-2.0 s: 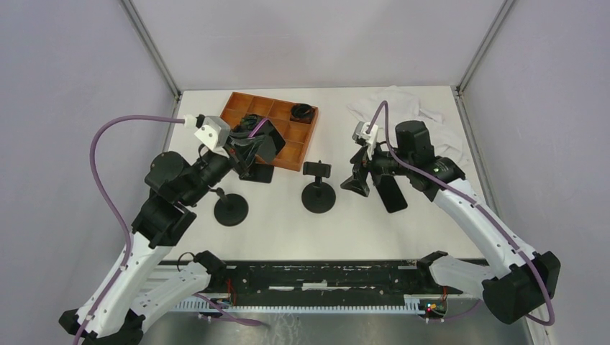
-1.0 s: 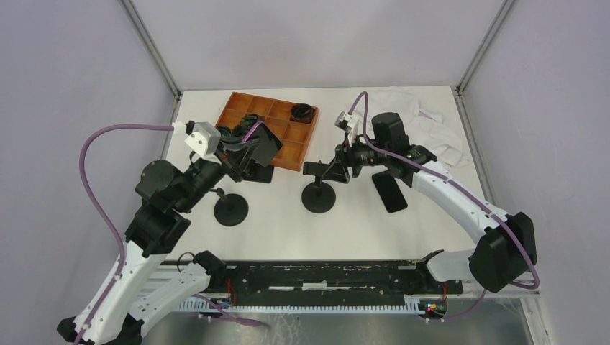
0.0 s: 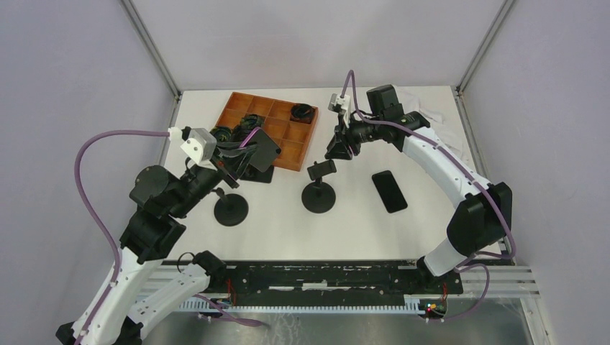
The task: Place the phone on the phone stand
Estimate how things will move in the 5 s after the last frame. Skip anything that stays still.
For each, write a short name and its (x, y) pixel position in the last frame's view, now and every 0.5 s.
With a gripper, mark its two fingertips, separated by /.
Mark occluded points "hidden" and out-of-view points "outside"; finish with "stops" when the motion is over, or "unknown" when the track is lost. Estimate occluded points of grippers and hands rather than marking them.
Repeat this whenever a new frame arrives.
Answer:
black phone with purple edge: (261, 150) (260, 152) (265, 157) (268, 158) (274, 156) stops
robot's left gripper: (258, 142)/(259, 142) (257, 144)/(258, 145) (262, 149)/(263, 150) (265, 150)/(266, 151) (271, 147)/(271, 148) stops
robot's right gripper: (325, 156)/(327, 149) (332, 156)/(339, 133) (343, 160)/(352, 135) (331, 166)/(340, 145) (328, 176)/(336, 161) (330, 170)/(337, 156) (332, 168)/(340, 151) (335, 167)/(343, 148) (335, 166)/(343, 148) (331, 167)/(338, 152) (331, 166)/(336, 156)

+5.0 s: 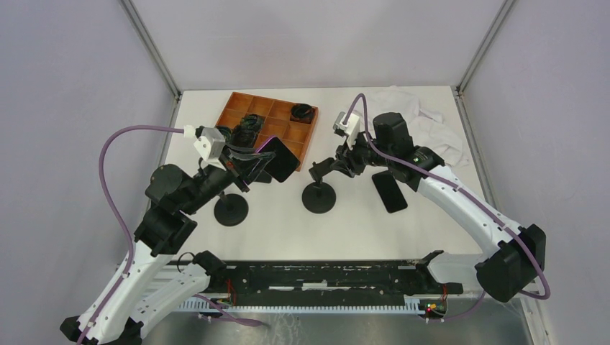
black phone with purple edge: (278, 159) (279, 159) (291, 160) (311, 169) (331, 178) (339, 181) (337, 177) stops
robot's left gripper: (273, 150)/(274, 151) (274, 150)/(275, 151) (285, 150)/(286, 151) (307, 158)/(307, 158) (329, 166)/(330, 166) (335, 171)/(335, 171) (332, 166)/(332, 166) stops
robot's right gripper: (331, 166)/(336, 156) (333, 160)/(333, 160) (333, 160)/(333, 160) (333, 160)/(333, 160) (332, 161)/(332, 161) (331, 163)/(331, 163) (332, 165)/(332, 165) stops

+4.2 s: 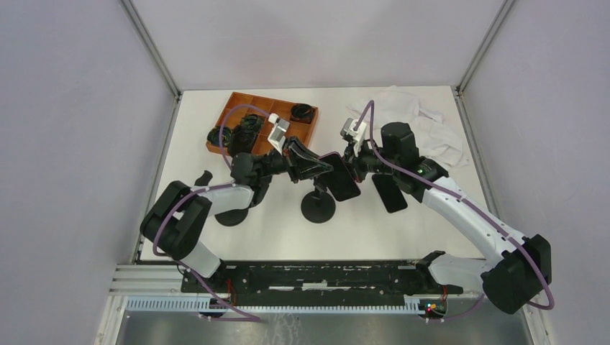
black phone with purple edge: (339, 177) (337, 177) (334, 176) (329, 174) (327, 171) (326, 169) (325, 166) stops
black round-base phone stand: (319, 193) (318, 194) (317, 194) (318, 191) (318, 189) (319, 187) (319, 185) (319, 184) stops
robot's left gripper: (334, 165)/(333, 165) (332, 164)/(332, 165) (328, 165)/(328, 165) (322, 163)/(322, 163) (319, 160)/(319, 160) (317, 159)/(318, 160) (317, 157)/(317, 158) stops
robot's right gripper: (332, 168)/(332, 168) (332, 171)/(332, 171) (333, 169)/(333, 169) (334, 167)/(334, 167) (335, 164)/(335, 164) (336, 162)/(336, 162) (337, 158)/(337, 158) (337, 157)/(337, 157) stops

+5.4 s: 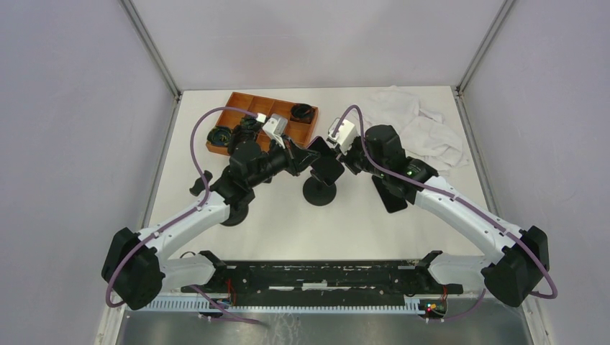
black phone with purple edge: (325, 160) (325, 159) (326, 159) (326, 158) (327, 158) (324, 153) (317, 146) (317, 146) (319, 141) (324, 132) (324, 133)
black round-base phone stand: (320, 179) (320, 178) (321, 178) (321, 177) (323, 176) (319, 172) (314, 166) (314, 166) (315, 164) stops
robot's left gripper: (317, 152)/(318, 152) (317, 151)/(317, 151) (317, 150)/(317, 150) (317, 150)/(317, 150) (319, 149)/(319, 149) (320, 149)/(320, 149) (309, 138)/(309, 138) (310, 139)/(310, 140) (315, 135)/(315, 135) (321, 120)/(321, 120) (319, 126)/(320, 126)
robot's right gripper: (340, 152)/(340, 152) (340, 151)/(340, 151) (340, 150)/(340, 150) (341, 150)/(341, 150) (342, 149)/(342, 149) (343, 151)/(344, 149) (344, 136)/(348, 131) (353, 169)/(360, 157) (362, 178)/(369, 166) stops

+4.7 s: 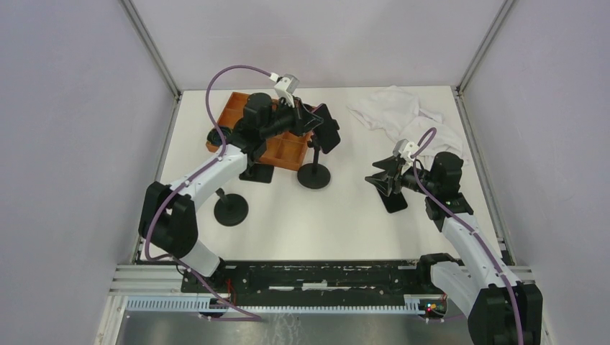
black phone with purple edge: (325, 129) (323, 137) (325, 137) (328, 134) (336, 125) (344, 115) stops
black round-base phone stand: (316, 156) (315, 162) (316, 161) (319, 160) (328, 151) (338, 139) stops
robot's left gripper: (321, 119)/(322, 120) (318, 129)/(319, 129) (320, 130)/(320, 131) (324, 125)/(324, 125) (331, 118)/(331, 118) (340, 106)/(340, 106) (335, 105)/(342, 108) (324, 104)/(337, 109) (308, 103)/(324, 108) (277, 106)/(299, 113) (252, 135)/(278, 140)

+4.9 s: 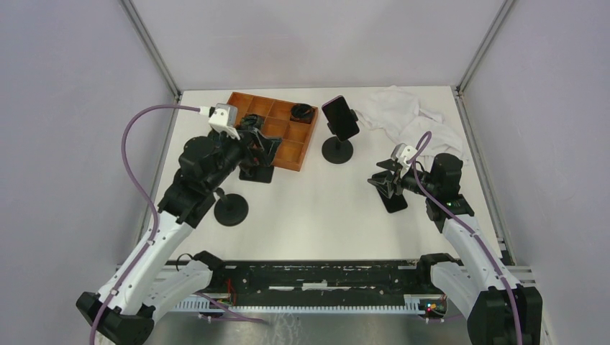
black round-base phone stand: (221, 200) (221, 200) (221, 200) (221, 200) (221, 200) (221, 200) (221, 200) (222, 200) (224, 198) (230, 196) (266, 201)
robot's left gripper: (254, 132)/(280, 138) (234, 149)/(261, 149) (226, 162)/(253, 156) (221, 177)/(244, 163) (213, 188)/(237, 170) (209, 193)/(232, 175) (210, 201)/(231, 184) (217, 197)/(226, 190) (218, 194)/(223, 191) (222, 192)/(227, 189) (252, 190)/(257, 188)

